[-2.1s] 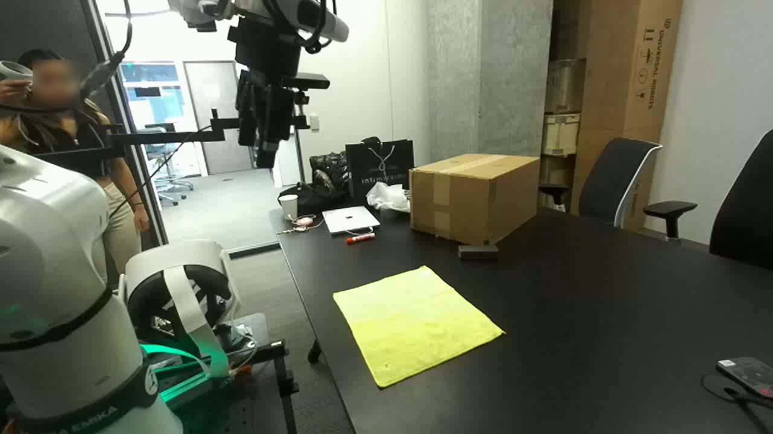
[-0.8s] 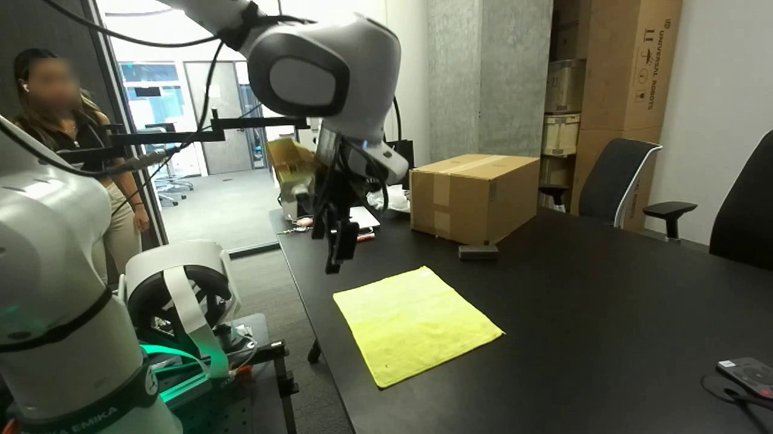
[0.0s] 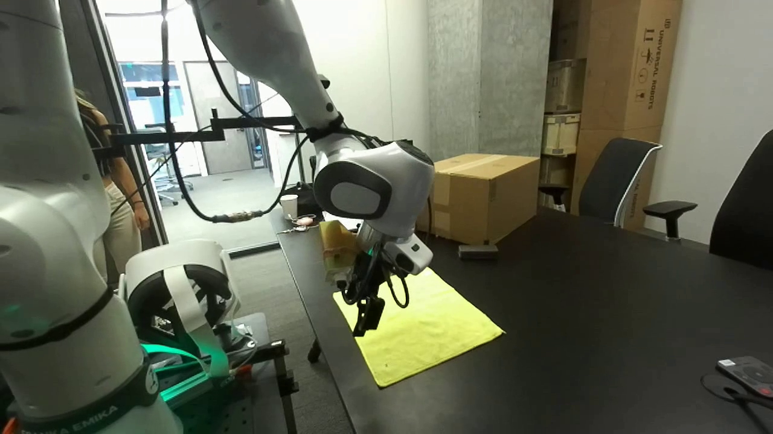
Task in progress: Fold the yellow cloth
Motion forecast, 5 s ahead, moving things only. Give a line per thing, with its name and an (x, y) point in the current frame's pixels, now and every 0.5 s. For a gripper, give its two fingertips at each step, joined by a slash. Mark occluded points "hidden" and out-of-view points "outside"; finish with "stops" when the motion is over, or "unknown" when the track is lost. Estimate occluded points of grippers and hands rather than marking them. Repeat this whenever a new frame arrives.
gripper: (358, 335)/(349, 302) (364, 357)/(357, 324) (378, 375)/(369, 342) (386, 378)/(377, 346) (386, 384)/(376, 352) (388, 391)/(378, 357) (390, 394)/(380, 359) (390, 399)/(381, 362) (389, 405)/(382, 365) (388, 390)/(381, 365) (390, 375)/(386, 362)

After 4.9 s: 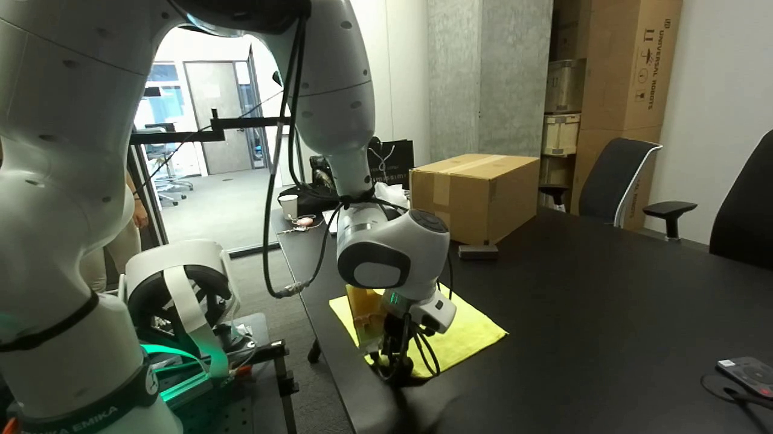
yellow cloth: (417, 325) (417, 323) (417, 321) (418, 317) (420, 313) (426, 312) (436, 310) stops
gripper: (388, 377)/(384, 364) (395, 365)/(393, 359) (397, 349)/(396, 347) (399, 322)/(398, 321) (414, 300)/(413, 299) (439, 306)/(438, 304) (459, 293)/(458, 292) (468, 298)/(463, 292) (483, 300)/(465, 279) (454, 291)/(430, 268) (409, 295)/(383, 274)

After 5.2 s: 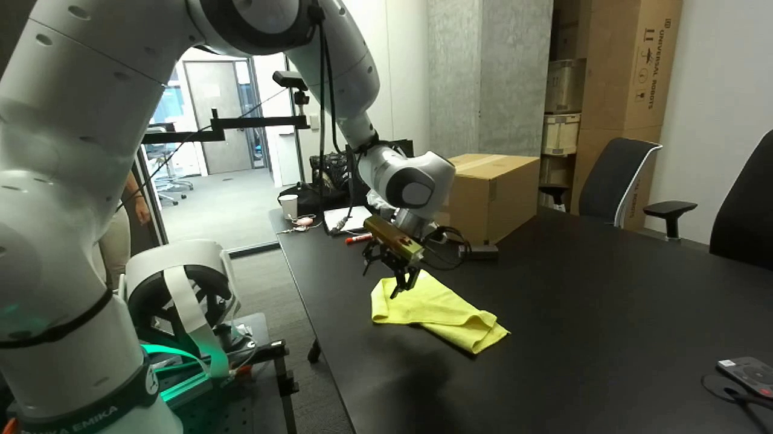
gripper: (392, 299)/(367, 278) (367, 302)/(345, 282) (358, 312)/(338, 291) (353, 319)/(334, 299) (358, 324)/(338, 304) (378, 334)/(356, 313) (395, 332)/(371, 312) (398, 323)/(373, 305) (396, 323)/(371, 305) (392, 323)/(367, 305) (389, 326)/(363, 308)

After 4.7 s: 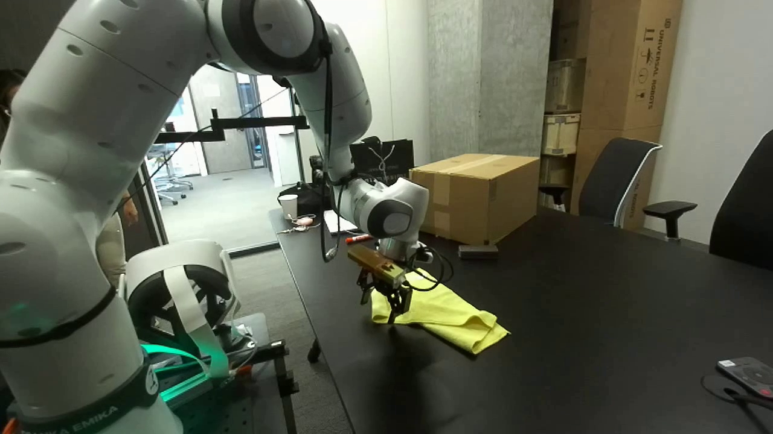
gripper: (390, 323)/(365, 306) (389, 326)/(364, 308) (390, 322)/(365, 305) (385, 318)/(359, 301) (380, 318)/(359, 303) (373, 313)/(366, 308) (371, 303)/(369, 303) (388, 286)/(387, 286) (406, 269)/(405, 269) (415, 262)/(413, 262) (421, 256)/(420, 257)

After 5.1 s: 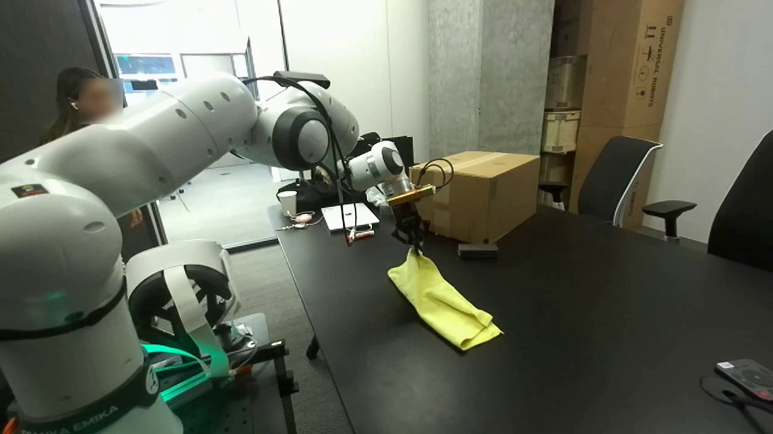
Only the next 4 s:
gripper: (422, 255)/(421, 255) (432, 261)/(431, 261) (446, 259)/(432, 262) (476, 256)/(444, 260) (496, 267)/(460, 262) (490, 266)/(455, 254) (478, 266)/(445, 250) (439, 263)/(409, 245) (399, 265)/(372, 245)

